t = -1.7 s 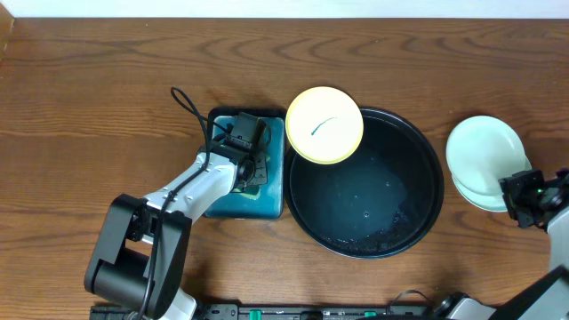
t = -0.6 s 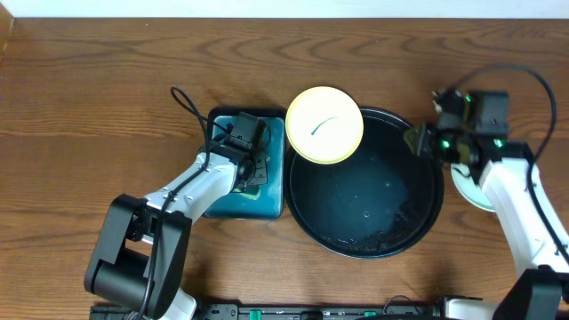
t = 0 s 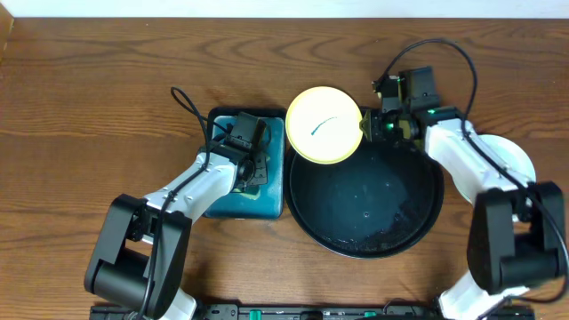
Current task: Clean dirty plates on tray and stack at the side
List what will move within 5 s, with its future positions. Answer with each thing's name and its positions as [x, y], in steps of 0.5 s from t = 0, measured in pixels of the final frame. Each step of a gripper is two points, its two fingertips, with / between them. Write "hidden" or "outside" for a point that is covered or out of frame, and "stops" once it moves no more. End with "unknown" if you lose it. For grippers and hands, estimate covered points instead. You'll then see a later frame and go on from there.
yellow plate: [324, 125] [330, 138] [337, 151] [344, 164] [346, 169] stops
green and yellow sponge: [248, 175] [248, 175] [248, 175] [248, 175] [248, 175] [246, 177] [245, 179] [245, 180] [246, 179] [245, 170] [245, 159]
robot's left gripper: [246, 175]/[248, 175] [246, 175]/[248, 175] [246, 175]/[248, 175] [246, 175]/[248, 175] [240, 177]/[253, 176] [243, 178]/[246, 178] [234, 181]/[251, 180] [237, 182]/[248, 182] [243, 183]/[245, 183] [241, 171]/[243, 171] [238, 161]/[240, 161]
robot's right gripper: [362, 125]/[372, 124] [360, 133]/[368, 133] [363, 137]/[363, 137] [382, 165]/[382, 165] [383, 174]/[388, 175] [384, 172]/[384, 172] stops

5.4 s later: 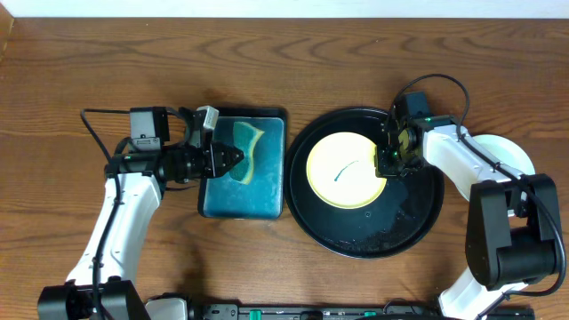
green and yellow sponge: [246, 153] [249, 152] [249, 152] [250, 152] [250, 152] [250, 152] [247, 153] [241, 160] [244, 166] [249, 167] [255, 163]
robot's left gripper: [238, 155]/[240, 155] [241, 155]/[242, 155] [241, 155]/[243, 155] [241, 155]/[243, 155] [241, 155]/[243, 155] [241, 155]/[243, 155] [239, 155]/[241, 155] [240, 165]/[242, 165] [238, 167]/[240, 167] [236, 173]/[238, 173] [239, 160]/[241, 160]
robot's right gripper: [384, 172]/[384, 172] [384, 172]/[384, 172] [384, 172]/[384, 172] [384, 172]/[384, 172] [384, 172]/[384, 172] [384, 172]/[384, 172] [382, 172]/[387, 173] [362, 171]/[400, 172] [383, 172]/[383, 172] stops

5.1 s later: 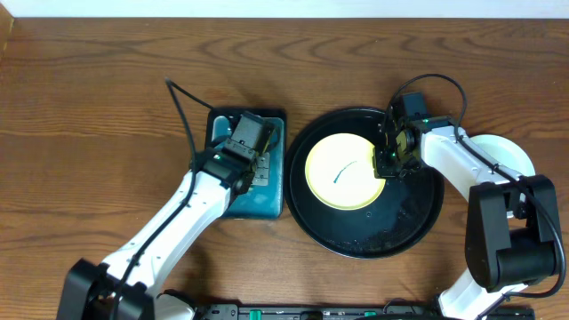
green and yellow sponge: [256, 162] [289, 146] [332, 155] [351, 165] [337, 170] [332, 158] [332, 164] [333, 171] [336, 163] [336, 172] [319, 165]
robot's left gripper: [243, 162]/[246, 163] [285, 144]/[287, 144] [326, 153]/[329, 153] [348, 166]/[351, 167] [329, 171]/[331, 172] [320, 158]/[322, 159] [340, 166]/[343, 166] [319, 175]/[322, 176] [332, 152]/[335, 152] [328, 172]/[331, 173] [314, 167]/[316, 167]

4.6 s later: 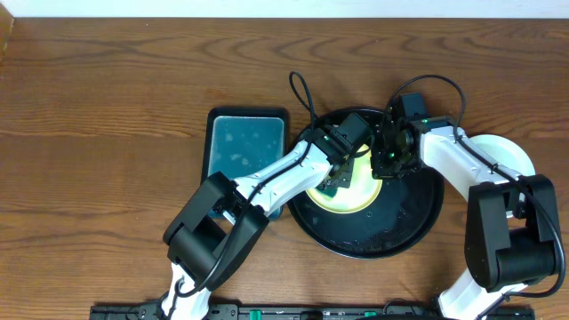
yellow plate: [342, 175] [342, 175] [342, 175] [342, 175] [342, 175] [342, 175] [342, 175] [342, 175] [341, 175] [338, 172] [337, 165]
green and yellow sponge: [334, 173] [315, 163] [254, 153] [248, 166] [246, 170] [245, 164] [245, 167] [246, 172] stops
robot's left gripper: [326, 175]/[328, 175] [306, 160]/[309, 160] [250, 150]/[252, 150] [243, 168]/[245, 168] [241, 171]/[247, 171] [241, 163]/[243, 163] [234, 173]/[251, 172] [242, 175]/[245, 175] [227, 173]/[253, 171] [222, 185]/[249, 183] [221, 187]/[249, 185]

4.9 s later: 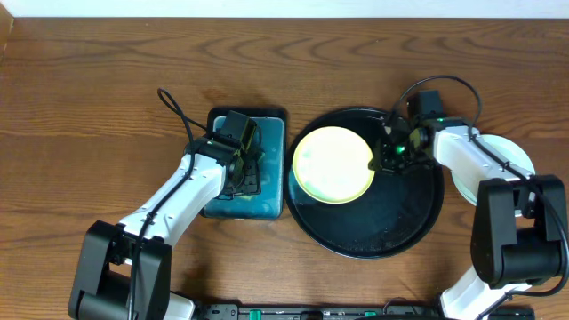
yellow plate: [333, 165] [352, 162] [374, 157] [395, 153] [404, 152] [430, 146] [482, 145] [527, 143] [501, 132] [440, 121] [386, 133]
robot's right gripper: [371, 166]/[371, 166] [386, 165]/[386, 165] [433, 156]/[433, 156] [438, 157]/[438, 157] [441, 157]/[441, 157] [466, 159]/[466, 159] [529, 169]/[529, 169] outside [538, 160]/[538, 160] [477, 131]/[477, 131] [426, 131]/[426, 131]

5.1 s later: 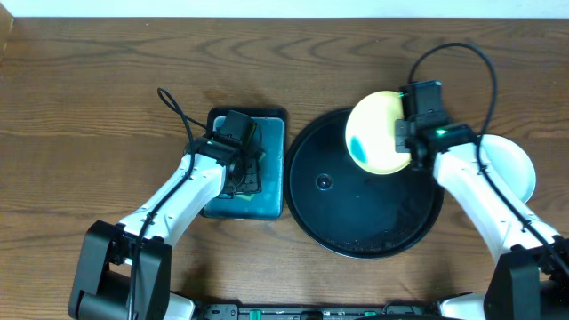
yellow plate: [381, 132] [375, 128] [365, 125] [367, 120] [368, 116] [424, 128] [478, 151] [495, 169] [486, 163] [478, 149] [478, 149]
robot's left gripper: [222, 185]/[250, 183] [222, 185]/[250, 183] [222, 185]/[250, 183] [222, 185]/[250, 183] [222, 185]/[250, 183] [222, 185]/[250, 183] [222, 185]/[250, 183] [222, 185]/[250, 183] [222, 185]/[250, 183] [217, 175]/[250, 173] [179, 197]/[214, 188]
robot's right gripper: [422, 129]/[422, 129] [405, 123]/[405, 123] [390, 120]/[390, 120] [391, 117]/[391, 117] [393, 116]/[393, 116] [456, 135]/[456, 135] [521, 181]/[521, 181] [509, 192]/[518, 209] [487, 171]/[501, 193] [414, 156]/[439, 167] [402, 178]/[443, 186]

